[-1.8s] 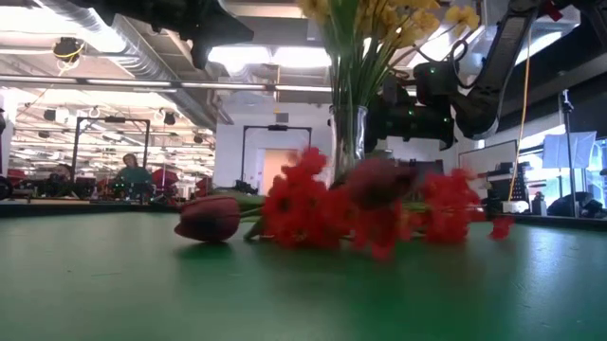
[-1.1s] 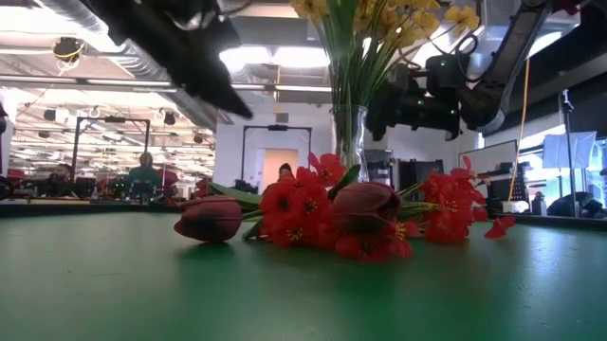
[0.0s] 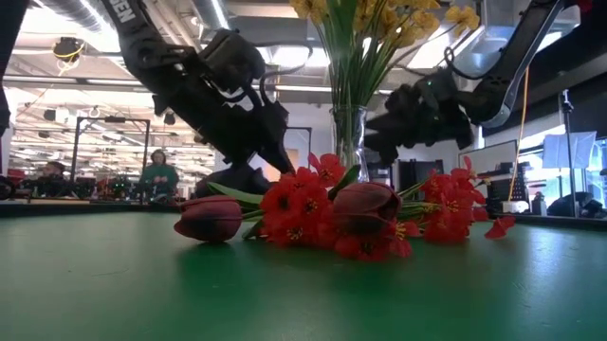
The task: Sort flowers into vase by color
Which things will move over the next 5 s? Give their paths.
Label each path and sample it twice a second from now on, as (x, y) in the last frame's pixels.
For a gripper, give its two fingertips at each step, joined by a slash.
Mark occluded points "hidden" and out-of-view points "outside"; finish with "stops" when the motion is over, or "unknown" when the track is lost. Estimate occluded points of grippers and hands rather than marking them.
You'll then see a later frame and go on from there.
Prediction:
clear glass vase with yellow flowers: (349, 142) (349, 142) (349, 142) (349, 142) (349, 142) (349, 142) (353, 141) (358, 141) (362, 140) (362, 140) (353, 139)
dark red tulip: (224, 215) (222, 215) (222, 215) (221, 215) (219, 214) (217, 214) (238, 192) (266, 164) (289, 130) (285, 139) (225, 170)
dark red tulip: (362, 205) (358, 206) (356, 207) (355, 207) (354, 208) (353, 208) (372, 209) (396, 210) (414, 210) (425, 218) (387, 215)
red blossom sprig: (317, 212) (315, 212) (313, 212) (312, 212) (311, 212) (309, 211) (326, 199) (346, 184) (361, 166) (365, 175) (310, 178)
red blossom sprig: (444, 207) (444, 207) (444, 207) (445, 207) (446, 207) (447, 207) (451, 194) (456, 178) (459, 157) (467, 161) (435, 135)
robot's left gripper: (295, 178)/(284, 198) (303, 191)/(291, 213) (305, 189)/(293, 211) (306, 190)/(295, 212) (303, 191)/(293, 212) (303, 193)/(293, 214) (313, 183)/(305, 204) (315, 176)/(310, 196) (314, 179)/(311, 193) (314, 176)/(311, 194) (310, 172)/(308, 195)
robot's right gripper: (365, 124)/(357, 138) (371, 160)/(365, 173) (365, 186)/(360, 193) (365, 209)/(361, 214) (340, 212)/(338, 216) (329, 209)/(327, 214) (330, 209)/(327, 215) (329, 207)/(326, 213) (329, 208)/(327, 214) (329, 206)/(326, 213) (321, 197)/(318, 205)

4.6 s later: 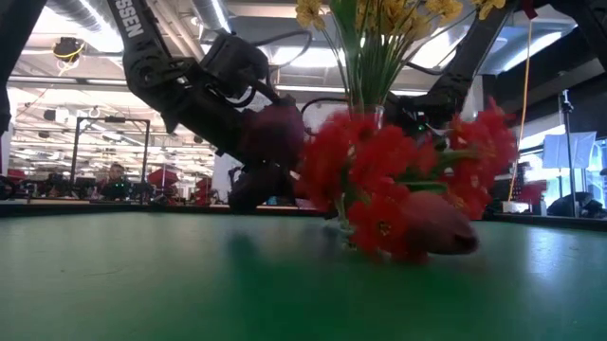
clear glass vase with yellow flowers: (362, 140) (351, 139) (308, 138) stops
dark red tulip: (283, 144) (211, 177) (169, 175) (188, 114) (152, 176) (156, 172) (156, 174) stops
dark red tulip: (427, 220) (377, 214) (243, 212) (218, 208) (159, 219) (138, 220) stops
red blossom sprig: (365, 178) (296, 178) (227, 150) (249, 104) (175, 166) (178, 152) stops
red blossom sprig: (469, 163) (427, 128) (369, 81) (377, 83) (370, 156) (374, 210) stops
robot's left gripper: (314, 174)/(311, 194) (307, 171)/(305, 194) (306, 175)/(307, 193) (303, 182)/(304, 195) (289, 201)/(288, 209) (284, 209)/(283, 210) (283, 210)/(282, 212) (282, 209)/(282, 214) (280, 209)/(280, 216) (278, 210)/(278, 217) (276, 213)/(275, 219)
robot's right gripper: (328, 205)/(325, 212) (317, 192)/(313, 200) (317, 191)/(313, 200) (327, 205)/(323, 212) (342, 182)/(337, 188) (360, 195)/(354, 196) (347, 193)/(337, 183) (357, 220)/(346, 206) (356, 219)/(347, 205) (381, 187)/(376, 177) (400, 160)/(400, 159)

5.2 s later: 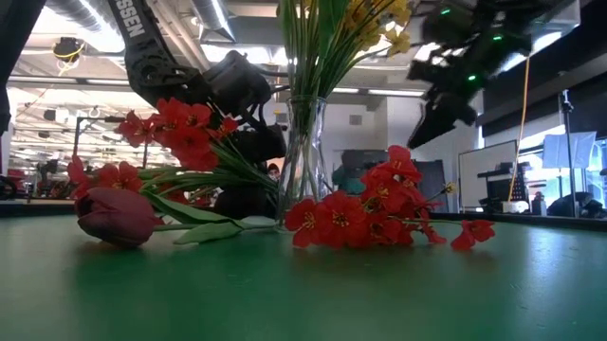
clear glass vase with yellow flowers: (305, 137) (305, 137) (305, 137) (306, 137) (307, 137) (304, 137) (297, 137) (283, 137) (269, 136) stops
dark red tulip: (156, 178) (156, 178) (156, 178) (156, 180) (156, 192) (148, 180) (140, 177) (134, 189) (128, 201) (124, 156) (123, 141)
red blossom sprig: (178, 155) (178, 156) (179, 156) (181, 163) (186, 194) (184, 197) (179, 199) (170, 201) (161, 204) (157, 204) (154, 205)
red blossom sprig: (370, 209) (370, 209) (370, 209) (370, 209) (372, 209) (369, 210) (357, 207) (329, 197) (302, 188) (307, 203) (303, 203)
robot's left gripper: (275, 213)/(275, 219) (275, 213)/(275, 220) (276, 213)/(276, 219) (278, 211)/(278, 217) (272, 200)/(272, 207) (289, 202)/(288, 207) (290, 201)/(289, 207) (284, 198)/(284, 204) (273, 207)/(272, 214) (263, 179)/(261, 194) (249, 174)/(249, 193)
robot's right gripper: (410, 147)/(409, 146) (409, 138)/(408, 138) (404, 156)/(394, 150) (369, 191)/(360, 165) (345, 218)/(337, 187) (339, 222)/(331, 192) (321, 229)/(313, 202) (321, 225)/(315, 207) stops

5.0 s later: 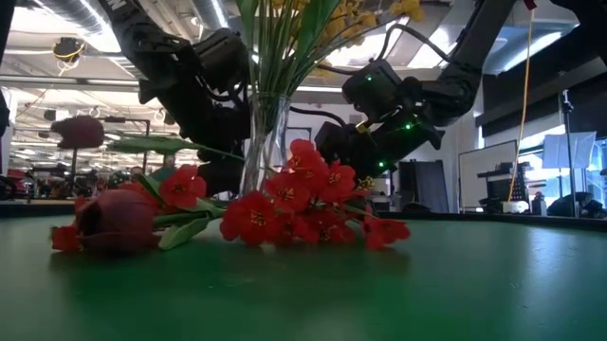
small pink glass vase: hidden (358, 196) (370, 185) (390, 164) (408, 141) (427, 117) (411, 109) (412, 114) (419, 86) (413, 68) (406, 49)
dark red tulip: (123, 141) (156, 162) (182, 189) (194, 208) stops
dark red tulip: (135, 223) (121, 223) stops
red blossom sprig: (154, 205) (142, 207) (138, 209) stops
red blossom sprig: (303, 203) (291, 205) (297, 202) (308, 187) (309, 161) (311, 134) (299, 93) (308, 55) (353, 11) (370, 9) (387, 8)
robot's left gripper: (249, 174)/(249, 193) (241, 144)/(244, 160) (237, 131)/(242, 146) (237, 132)/(242, 146) (236, 132)/(241, 146) (232, 117)/(239, 131) (227, 85)/(237, 92) (232, 79)/(242, 84) (236, 72)/(247, 76) (257, 34)/(268, 27) outside
robot's right gripper: (320, 222)/(316, 204) (328, 215)/(325, 199) (362, 198)/(357, 185) (392, 171)/(390, 161) (413, 135)/(415, 129) (419, 120)/(424, 117) (402, 108)/(409, 109) (403, 109)/(409, 117) (414, 79)/(415, 92) (415, 71)/(414, 84) (402, 40)/(402, 55)

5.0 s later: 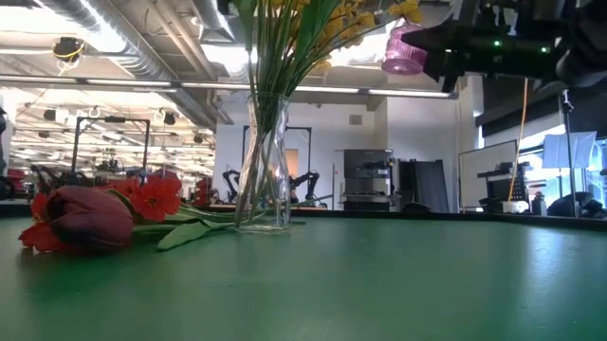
small pink glass vase: (406, 49) (380, 52) (365, 57) (363, 63) (354, 64) (346, 61) stops
red blossom sprig: (387, 8) (367, 8) (354, 10) (353, 12) (346, 13) (340, 11) stops
robot's left gripper: outside outside outside outside outside (360, 7)/outside (369, 7)/outside (370, 2)/outside (371, 1)/outside (371, 8)/outside (371, 6)/(371, 6)
robot's right gripper: (402, 40)/(402, 55) (375, 41)/(376, 57) (359, 47)/(361, 63) (358, 54)/(360, 70) (350, 54)/(352, 70) (342, 51)/(344, 67) (336, 32)/(337, 50) (336, 49)/(339, 65) stops

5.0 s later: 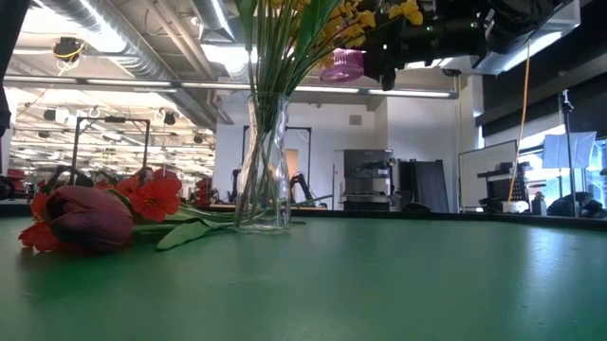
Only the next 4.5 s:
small pink glass vase: (342, 59) (344, 40) (346, 27) (346, 26) (348, 38) (368, 80) (402, 153) (390, 188) (379, 196) (376, 198)
red blossom sprig: (341, 9) hidden hidden hidden hidden (374, 17) (400, 62) (370, 106) (350, 122) (353, 114)
robot's left gripper: (371, 6)/(371, 6) outside outside outside outside outside (264, 28)/(270, 15) (263, 35)/(269, 23) (262, 39)/(268, 27) (262, 41)/(268, 29)
robot's right gripper: (336, 46)/(338, 62) (338, 15)/(338, 33) (340, 4)/(340, 22) (341, 3)/(341, 21) (340, 12)/(341, 29) (360, 62)/(364, 74) (397, 147)/(404, 155) (381, 189)/(390, 194) (368, 199)/(377, 203) (373, 212)/(382, 214)

